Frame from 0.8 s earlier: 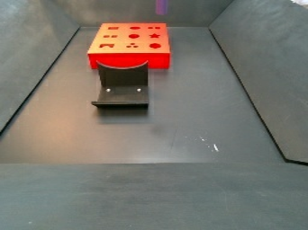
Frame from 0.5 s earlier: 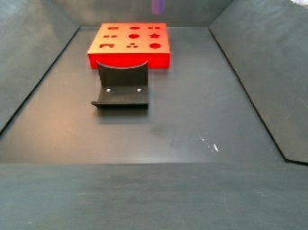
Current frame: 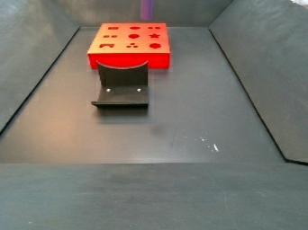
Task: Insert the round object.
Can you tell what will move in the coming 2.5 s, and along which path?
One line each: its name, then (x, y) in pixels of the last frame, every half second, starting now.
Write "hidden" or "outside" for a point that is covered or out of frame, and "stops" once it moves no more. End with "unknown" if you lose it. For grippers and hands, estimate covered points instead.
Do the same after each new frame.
purple cylinder peg: (147, 10) (137, 12) (127, 14) (133, 16) (132, 19) (135, 19)

